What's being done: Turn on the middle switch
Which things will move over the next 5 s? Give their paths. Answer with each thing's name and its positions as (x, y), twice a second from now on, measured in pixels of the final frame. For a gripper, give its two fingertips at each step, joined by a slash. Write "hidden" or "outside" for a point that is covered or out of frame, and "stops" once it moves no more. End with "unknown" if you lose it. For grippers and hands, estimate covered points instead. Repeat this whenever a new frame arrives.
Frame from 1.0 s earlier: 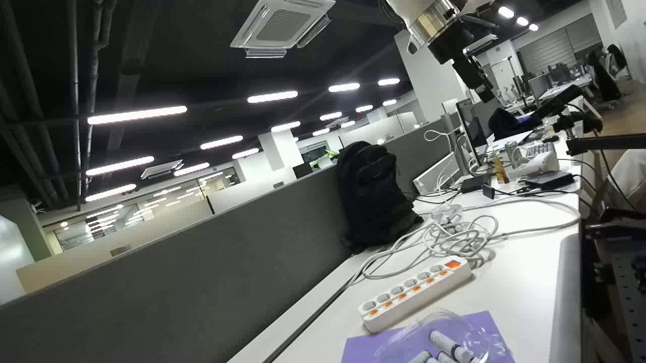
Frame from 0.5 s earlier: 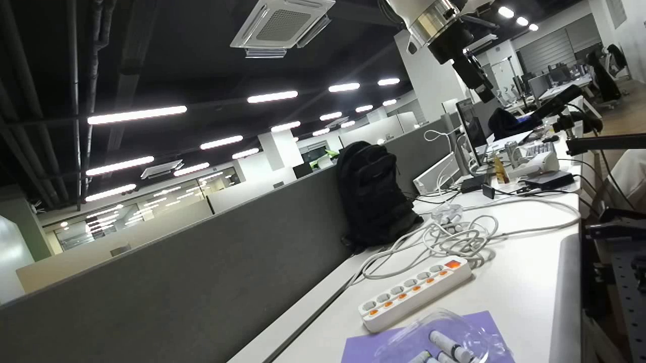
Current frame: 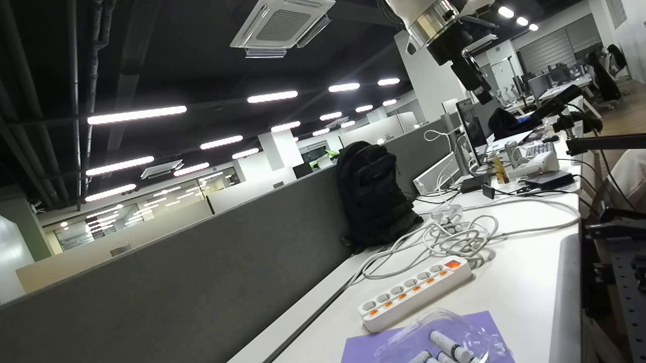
gripper: (486, 93)/(487, 102) (463, 128)/(457, 143) (449, 171)/(437, 187) (434, 191)/(421, 207) (426, 196)/(412, 213) (425, 236)/(413, 249) (419, 263)/(415, 266) (416, 275)/(415, 275) (420, 277)/(419, 277) (421, 280)/(420, 280) (415, 285)/(415, 285)

